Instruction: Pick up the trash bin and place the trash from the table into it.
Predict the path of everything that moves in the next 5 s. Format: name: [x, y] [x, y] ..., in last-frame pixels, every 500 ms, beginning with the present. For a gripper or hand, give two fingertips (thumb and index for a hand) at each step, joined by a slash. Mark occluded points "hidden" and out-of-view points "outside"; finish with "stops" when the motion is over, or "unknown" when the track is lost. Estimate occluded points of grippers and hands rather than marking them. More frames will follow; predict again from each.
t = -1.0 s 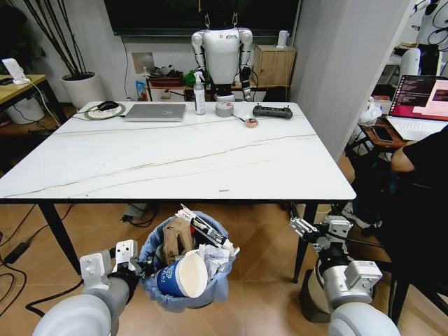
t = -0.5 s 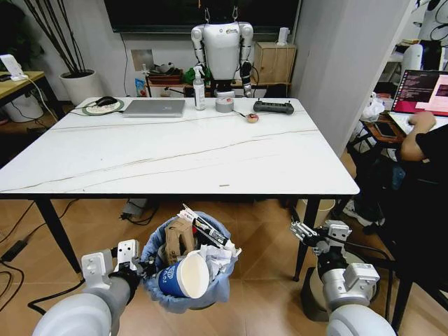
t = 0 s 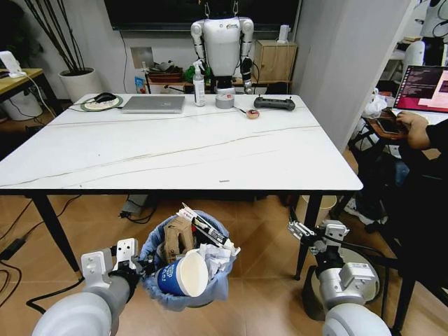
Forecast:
trash bin with blue liner: [188, 260] [191, 259] [193, 256] [195, 254] [195, 255] [195, 254] [193, 254] [191, 254] [189, 254] [186, 256] [175, 260]
blue and white paper cup: [183, 275] [186, 275] [187, 273] [189, 272] [188, 273] [189, 272] [188, 271] [186, 271] [185, 270] [182, 271] [172, 272]
brown cardboard piece: [178, 239] [181, 237] [183, 235] [185, 233] [184, 234] [185, 233] [183, 233] [181, 234] [180, 234] [176, 236] [166, 240]
long black and white carton: [207, 228] [210, 227] [212, 226] [214, 224] [214, 224] [214, 224] [212, 224] [210, 224] [208, 224] [204, 226] [193, 230]
crumpled white paper: [214, 258] [217, 258] [218, 256] [220, 255] [220, 256] [220, 255] [219, 254] [216, 254] [214, 253] [210, 255] [200, 257]
person's hand: [402, 122]/[396, 118] [405, 118]/[400, 114] [414, 115]/[408, 111] [417, 111]/[411, 108] [419, 107]/[413, 104] [422, 103]/[416, 100] [425, 98]/[419, 96] [429, 93]/[422, 91] [432, 88]/[426, 86] [435, 83]/[428, 81] [438, 78]/[431, 76]
robot's left gripper: [154, 253]/[154, 253] [156, 251]/[156, 251] [158, 248]/[158, 248] [161, 248]/[161, 248] [160, 248]/[160, 248] [160, 247]/[160, 247] [161, 245]/[161, 245] [158, 246]/[158, 246] [156, 248]/[156, 248] [154, 250]/[154, 250] [142, 255]/[142, 255]

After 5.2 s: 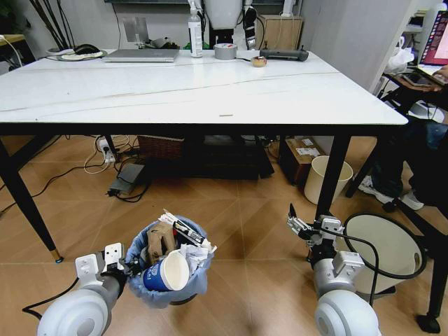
trash bin with blue liner: [169, 262] [169, 263] [169, 265] [163, 272] [164, 274] [165, 277] [163, 279] stops
blue and white paper cup: [167, 272] [166, 273] [166, 274] [162, 279] [162, 281] [162, 283] [158, 282] stops
brown cardboard piece: [161, 242] [160, 244] [160, 245] [157, 251] [157, 254] [158, 257] stops
long black and white carton: [187, 232] [186, 233] [185, 234] [180, 241] [180, 244] [179, 247] [176, 249] stops
crumpled white paper: [194, 258] [193, 258] [192, 259] [186, 265] [186, 268] [185, 271] [181, 278] [178, 281] stops
person's hand: [439, 76]/[433, 74] [442, 71]/[436, 69] [445, 66]/[440, 64] outside outside outside outside outside outside outside outside
robot's left gripper: [137, 257]/[138, 257] [137, 258]/[137, 258] [137, 260]/[137, 260] [135, 266]/[135, 266] [137, 271]/[137, 271] [137, 273]/[137, 273] [129, 275]/[140, 271] [118, 275]/[142, 267] [105, 257]/[135, 252] [96, 214]/[130, 217] [92, 215]/[128, 218]
robot's right gripper: [324, 211]/[294, 207] [323, 212]/[293, 207] [324, 214]/[293, 209] [322, 215]/[291, 210] [321, 215]/[290, 211] [321, 215]/[290, 212] [323, 215]/[292, 211] [324, 213]/[293, 209] [324, 213]/[292, 209] [314, 216]/[283, 213] [315, 216]/[284, 213]

